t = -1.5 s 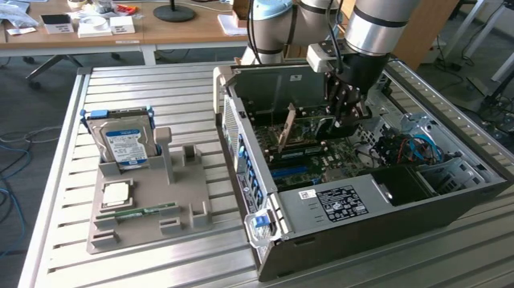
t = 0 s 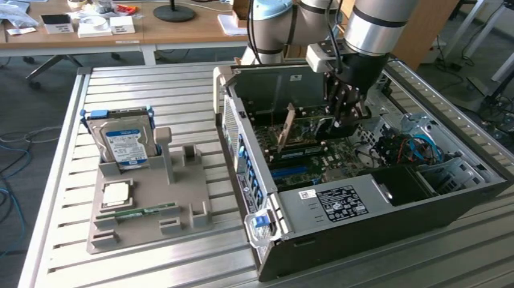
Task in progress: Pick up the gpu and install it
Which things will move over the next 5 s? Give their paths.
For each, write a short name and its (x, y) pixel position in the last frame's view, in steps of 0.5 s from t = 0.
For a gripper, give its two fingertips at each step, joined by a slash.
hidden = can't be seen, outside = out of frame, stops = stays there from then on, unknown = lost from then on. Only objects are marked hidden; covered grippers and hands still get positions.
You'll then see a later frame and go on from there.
graphics card with metal bracket: (320, 129) (318, 130) (316, 132) (314, 133) (312, 135) (311, 136) (309, 137) (308, 139) (307, 140) stops
gripper: (331, 122)/(335, 128) (327, 122)/(331, 129) (327, 123)/(331, 129) (328, 123)/(332, 130) (326, 125)/(330, 132) (325, 127)/(329, 133) (324, 128)/(328, 134) (322, 130)/(325, 137) (320, 132)/(323, 138) stops

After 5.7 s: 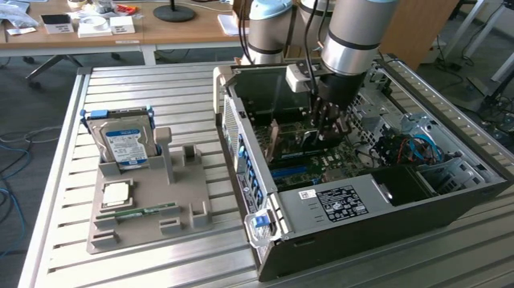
graphics card with metal bracket: (304, 143) (303, 145) (302, 147) (301, 149) (300, 151) (299, 153) (298, 154) (297, 155) (296, 156) stops
gripper: (317, 134)/(320, 140) (316, 137)/(319, 143) (316, 138)/(319, 144) (315, 140)/(318, 147) (313, 142)/(316, 149) (311, 144)/(314, 150) (310, 145)/(314, 152) (309, 147)/(312, 153) (308, 148)/(311, 154) stops

